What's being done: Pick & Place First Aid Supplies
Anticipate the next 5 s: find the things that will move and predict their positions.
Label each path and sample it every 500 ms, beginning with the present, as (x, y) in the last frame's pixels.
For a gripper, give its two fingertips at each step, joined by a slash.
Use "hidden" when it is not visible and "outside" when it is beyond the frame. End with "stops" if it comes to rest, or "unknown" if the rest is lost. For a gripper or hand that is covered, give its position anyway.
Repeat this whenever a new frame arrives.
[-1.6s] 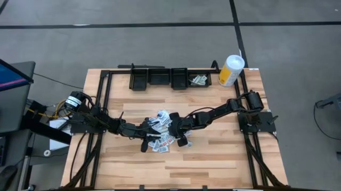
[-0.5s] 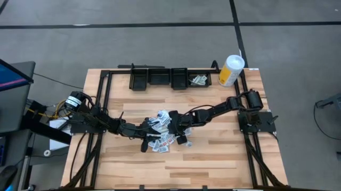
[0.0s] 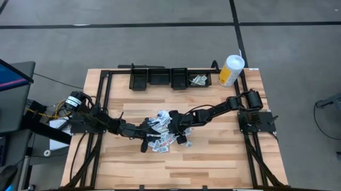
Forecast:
small white first aid packet: (172, 133) (171, 132) (171, 132) (171, 132) (174, 110) (177, 88) (194, 76) (196, 80) stops
robot's left gripper: (161, 135)/(161, 138) (161, 135)/(161, 139) (161, 135)/(161, 139) (162, 134)/(162, 138) (162, 128)/(161, 132) (160, 107)/(161, 111) (158, 101)/(159, 105) (158, 104)/(159, 107) (157, 105)/(158, 108) (154, 103)/(156, 106) (161, 110)/(161, 113)
robot's right gripper: (168, 132)/(167, 129) (168, 132)/(167, 128) (167, 130)/(167, 130) (167, 129)/(167, 129) (171, 115)/(171, 115) (183, 89)/(183, 89) (198, 78)/(198, 78) (199, 79)/(200, 77) (182, 89)/(182, 87) (175, 106)/(175, 104) (174, 118)/(174, 115)

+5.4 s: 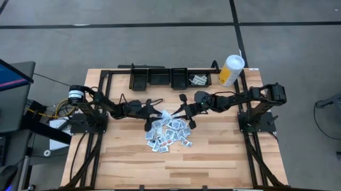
long white bandage packet: (167, 115) (167, 115) (167, 115) (167, 115) (167, 115) (167, 115) (167, 115) (168, 112) (168, 108) (177, 96) (189, 82)
white packet with red label: (174, 116) (174, 116) (174, 116) hidden hidden hidden hidden hidden (174, 109) stops
robot's left gripper: (162, 114)/(162, 118) (161, 107)/(162, 111) (159, 109)/(160, 113) stops
robot's right gripper: (173, 117)/(172, 114) (169, 112)/(168, 110) (164, 109)/(163, 107) (163, 109)/(163, 107) (164, 110)/(164, 108) (164, 112)/(164, 106) (165, 112)/(165, 108) (166, 109)/(166, 108) (164, 102)/(164, 102) (172, 88)/(172, 87) (186, 74)/(186, 74)

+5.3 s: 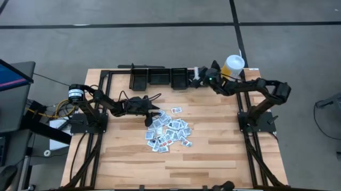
robot's right gripper: (198, 69)/(198, 69) (199, 71)/(199, 71) (194, 74)/(197, 71) (206, 65)/(210, 63) (219, 59)/(219, 59) (208, 62)/(208, 62) (202, 62)/(202, 62) (197, 60)/(197, 60) (192, 68)/(192, 68) (200, 65)/(200, 65) (202, 70)/(202, 70)

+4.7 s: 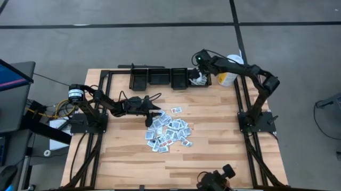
robot's right gripper: (202, 68)/(202, 68) (202, 70)/(202, 70) (199, 71)/(199, 71) (197, 73)/(197, 73) (201, 75)/(201, 75) (198, 77)/(198, 77) (202, 75)/(202, 75) (202, 76)/(202, 76) (200, 75)/(200, 75) (201, 76)/(201, 76) (198, 77)/(198, 77)

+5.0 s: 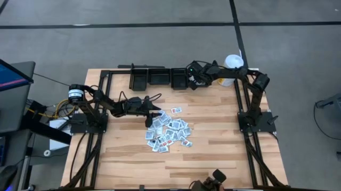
robot's left gripper: (161, 110)/(162, 114) (161, 110)/(162, 114) (161, 111)/(162, 115) (161, 124)/(161, 129) (157, 140)/(156, 145) (153, 143)/(153, 149) (153, 141)/(153, 146) (150, 129)/(151, 134) stops
robot's right gripper: (198, 77)/(198, 77) (197, 74)/(197, 74) (190, 74)/(190, 74) (180, 90)/(180, 90) (180, 114)/(180, 114) (177, 125)/(177, 125) (163, 136)/(163, 136) (158, 132)/(158, 131) (158, 134)/(158, 131) stops

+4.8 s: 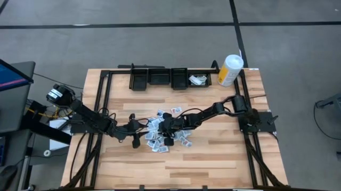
plain white first aid packet: (159, 131) (158, 130) (158, 129) (161, 126) (172, 108) (185, 85) hidden hidden hidden (196, 81) (196, 81)
robot's left gripper: (148, 127)/(149, 132) (149, 127)/(149, 132) (149, 127)/(149, 132) (149, 127)/(150, 132) (149, 127)/(150, 132) (150, 122)/(151, 127) (151, 113)/(153, 117) (154, 108)/(155, 113) (155, 110)/(156, 115) (155, 124)/(155, 128) (154, 135)/(154, 139)
robot's right gripper: (159, 134)/(159, 131) (161, 132)/(161, 132) (159, 133)/(159, 133) (161, 131)/(161, 131) (169, 110)/(169, 110) (190, 81)/(190, 81) (195, 78)/(195, 78) (197, 78)/(199, 76) (192, 82)/(194, 80) (177, 104)/(178, 102) (166, 125)/(166, 122)

